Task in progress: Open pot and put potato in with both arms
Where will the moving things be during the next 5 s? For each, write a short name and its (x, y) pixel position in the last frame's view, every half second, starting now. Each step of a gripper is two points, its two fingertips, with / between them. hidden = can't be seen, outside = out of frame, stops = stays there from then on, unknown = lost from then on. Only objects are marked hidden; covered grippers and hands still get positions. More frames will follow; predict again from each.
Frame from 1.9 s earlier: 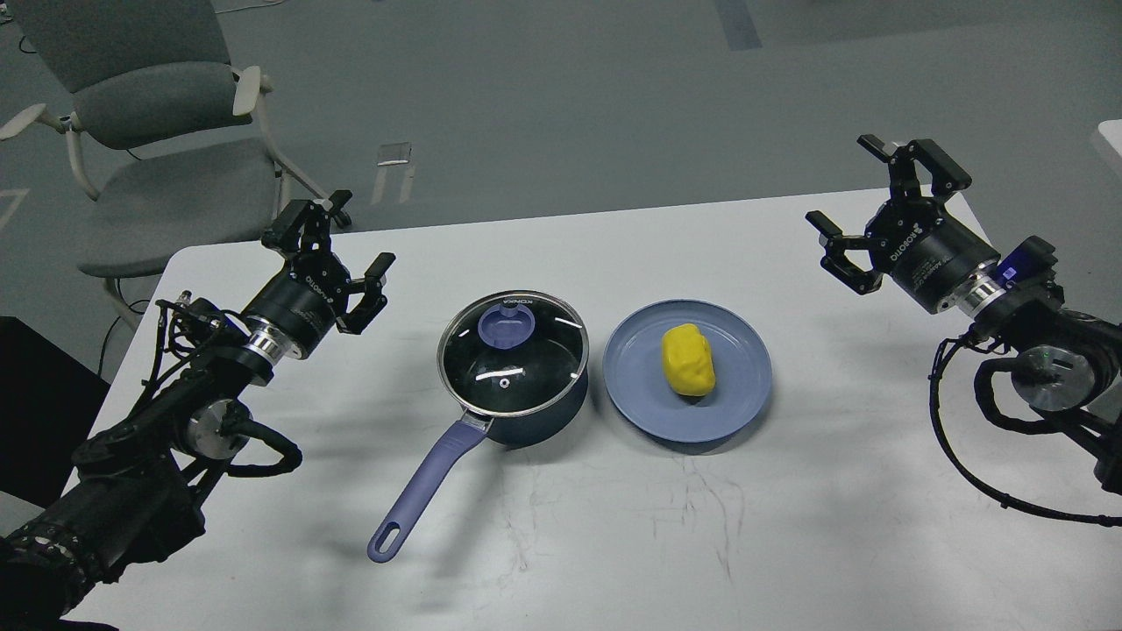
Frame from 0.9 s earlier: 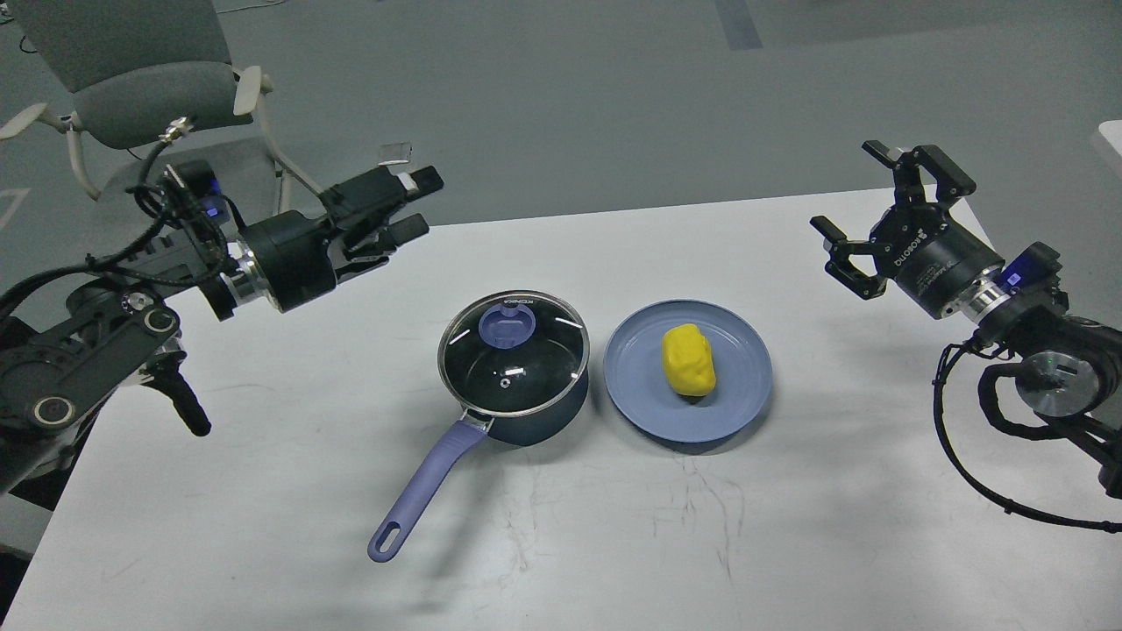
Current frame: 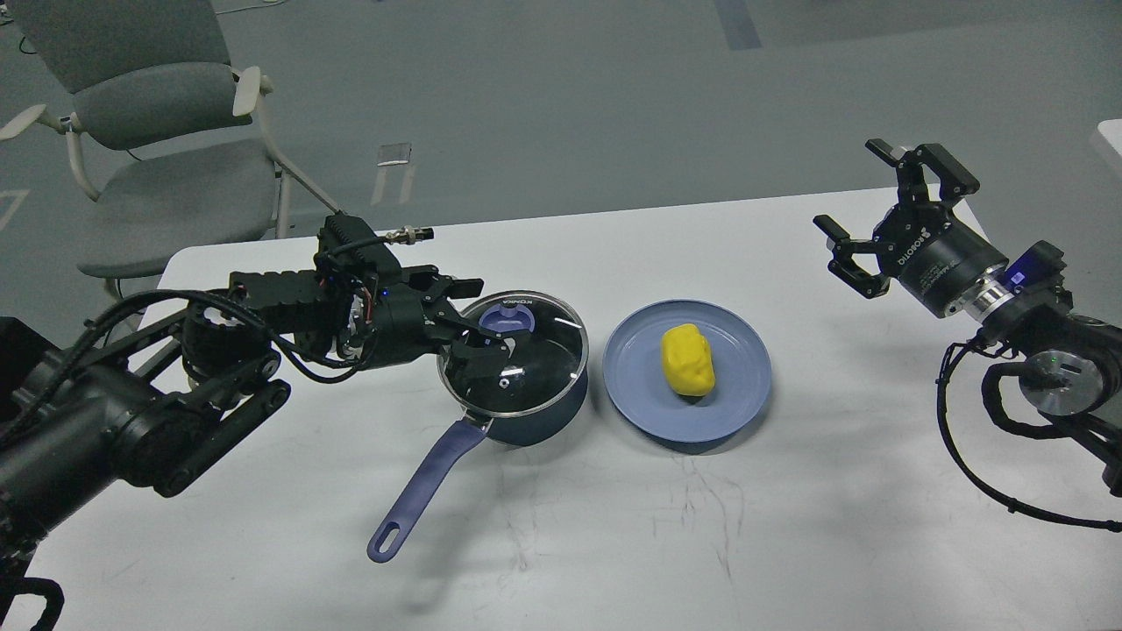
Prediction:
glass lid with blue knob: (512, 352) (512, 352) (490, 345) (379, 328) (313, 366) (310, 396) (318, 407) stops
robot's left gripper: (536, 347)/(494, 301) (536, 353)/(506, 322) (527, 335)/(520, 326) (401, 300)/(392, 291) (319, 362)/(308, 354) (327, 387)/(312, 380) (343, 398)/(311, 383) (347, 408)/(297, 385) (357, 269)/(318, 283) (363, 238)/(334, 263) (370, 239)/(340, 264)
robot's right gripper: (869, 143)/(818, 214) (870, 144)/(818, 215) (869, 144)/(818, 215) (869, 138)/(817, 210) (869, 139)/(817, 210) (870, 139)/(818, 210) (870, 139)/(818, 210) (874, 139)/(823, 210) (850, 70)/(829, 147) (719, 236)/(765, 238) (685, 329)/(735, 316)

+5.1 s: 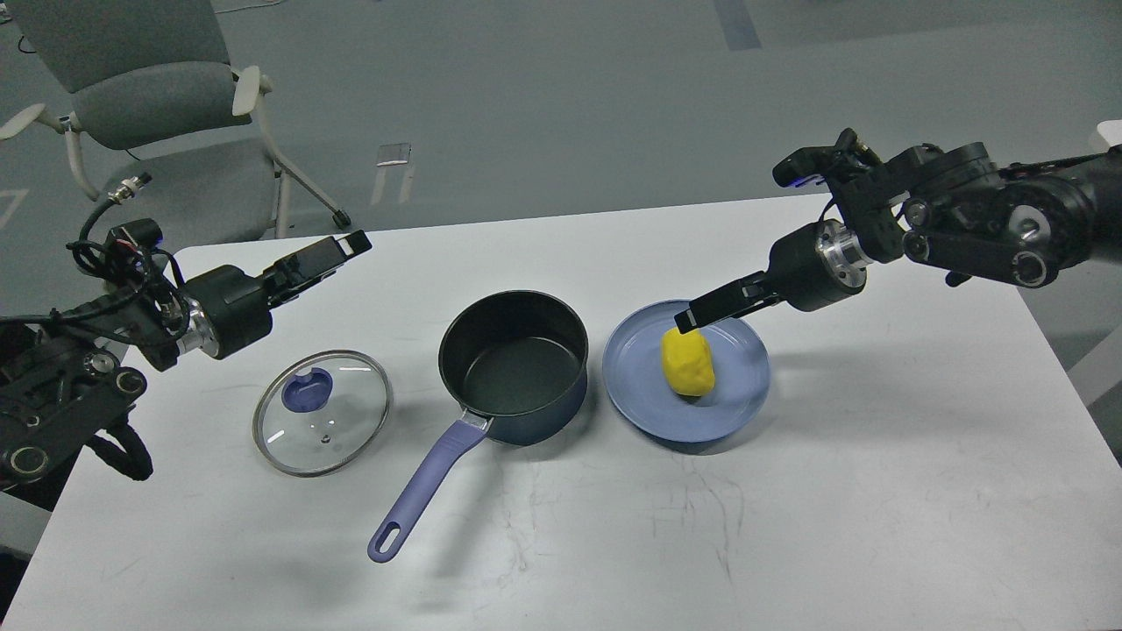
yellow potato: (687, 359) (687, 359) (687, 359) (686, 359) (682, 363) (644, 332) (603, 298) (553, 283) (550, 296) (555, 312) (553, 330)
robot's right gripper: (675, 330)/(725, 314) (688, 354)/(739, 331) (674, 363)/(724, 340) (661, 377)/(709, 355) (664, 381)/(696, 366) (673, 373)/(694, 363) (629, 314)/(651, 304) (531, 300)/(554, 290) (536, 306)/(561, 301) (544, 325)/(572, 321) (534, 326)/(579, 322)

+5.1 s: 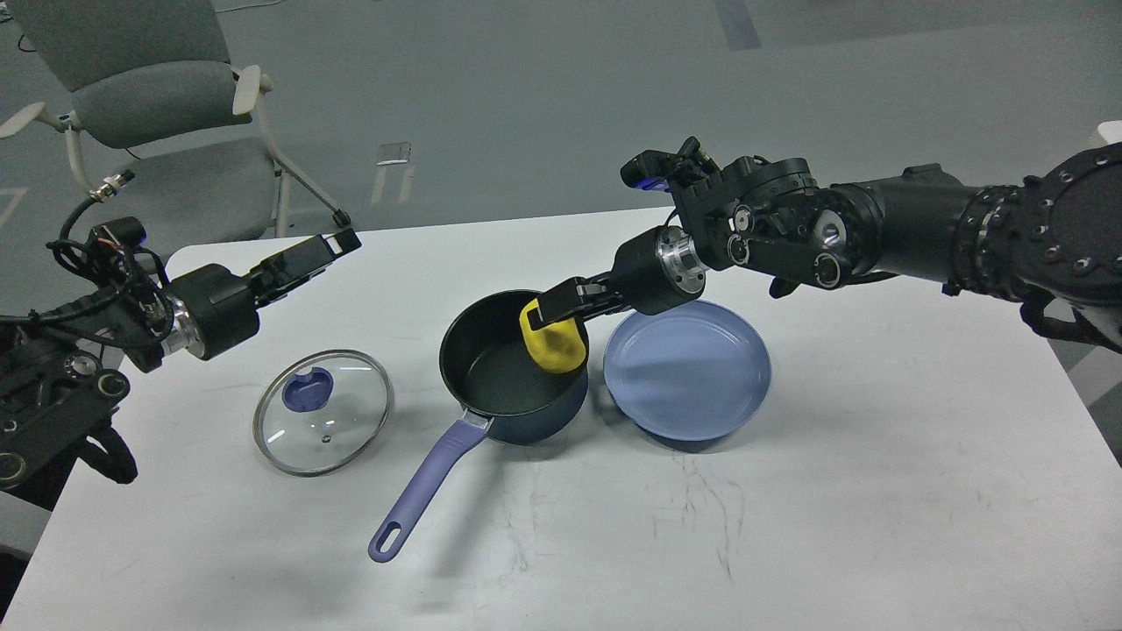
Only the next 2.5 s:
yellow potato: (552, 335) (511, 376) (503, 384) stops
robot's left gripper: (360, 237)/(330, 262) (359, 237)/(329, 261) (369, 226)/(340, 249) (405, 206)/(376, 225) (495, 259)/(450, 224) (565, 293)/(525, 241)
robot's right gripper: (533, 326)/(580, 322) (518, 307)/(568, 304) (572, 226)/(619, 246) (760, 163)/(768, 221) (842, 179)/(833, 242) (857, 159)/(841, 224)

